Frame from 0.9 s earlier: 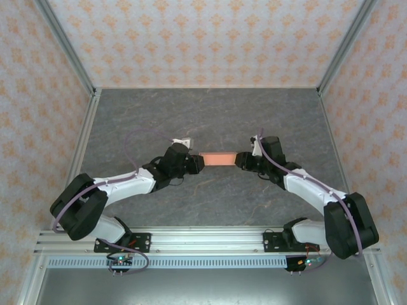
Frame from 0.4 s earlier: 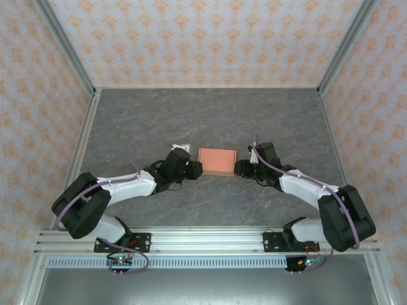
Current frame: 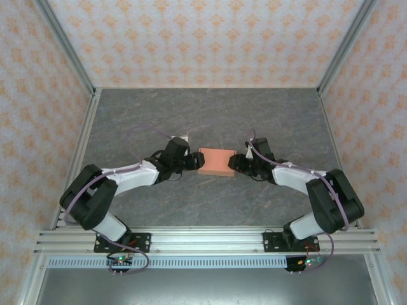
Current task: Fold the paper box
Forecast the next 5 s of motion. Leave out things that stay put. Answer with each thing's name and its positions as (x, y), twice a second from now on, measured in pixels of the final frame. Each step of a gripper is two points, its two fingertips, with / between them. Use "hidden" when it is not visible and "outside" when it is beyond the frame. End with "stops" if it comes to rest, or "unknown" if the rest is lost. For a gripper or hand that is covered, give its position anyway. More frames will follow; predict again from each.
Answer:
pink paper box: (217, 162) (211, 150) (208, 137) stops
robot's left gripper: (191, 160)/(202, 158) (193, 150)/(202, 148) (186, 137)/(200, 134) (127, 135)/(151, 130) (115, 152)/(138, 148) (125, 146)/(147, 145) (124, 143)/(146, 142) stops
robot's right gripper: (230, 163)/(237, 165) (222, 147)/(228, 150) (226, 130)/(235, 133) (277, 127)/(300, 133) (280, 148)/(303, 154) (272, 143)/(294, 146) (276, 139)/(297, 144) stops

